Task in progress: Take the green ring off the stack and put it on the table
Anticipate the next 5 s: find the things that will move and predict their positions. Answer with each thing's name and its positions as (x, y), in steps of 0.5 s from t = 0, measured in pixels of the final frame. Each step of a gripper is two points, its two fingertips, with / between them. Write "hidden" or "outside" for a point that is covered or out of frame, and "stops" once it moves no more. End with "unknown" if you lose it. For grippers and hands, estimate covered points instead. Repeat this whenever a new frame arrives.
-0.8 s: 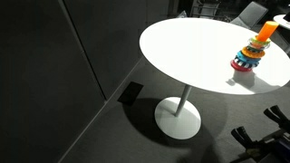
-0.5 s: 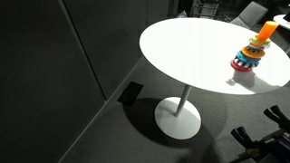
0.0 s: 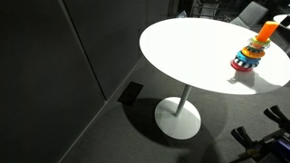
gripper: outside/(284, 26) outside/(270, 32) (288, 33)/(265, 37) (288, 33)/(265, 36) (283, 36)/(259, 39) (282, 38)/(259, 41) (274, 40)/(258, 41) (268, 39)/(258, 39) (265, 38)/(264, 38) (270, 39)/(261, 39) (280, 38)/(258, 38)

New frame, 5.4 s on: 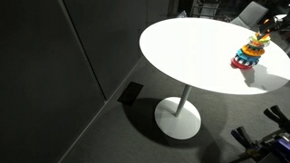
green ring: (261, 38) (261, 39) (261, 39) (258, 36) (256, 32) (257, 26) (260, 16) (255, 19) (239, 43) (240, 45) hidden
gripper: (281, 39)/(258, 39) (279, 40)/(257, 41) (274, 37)/(252, 39) (268, 38)/(250, 40) (264, 33)/(254, 33) (266, 28)/(256, 29) (270, 17)/(260, 17) (271, 10)/(261, 11) (270, 21)/(251, 21) (264, 27)/(244, 27) (279, 19)/(259, 18)

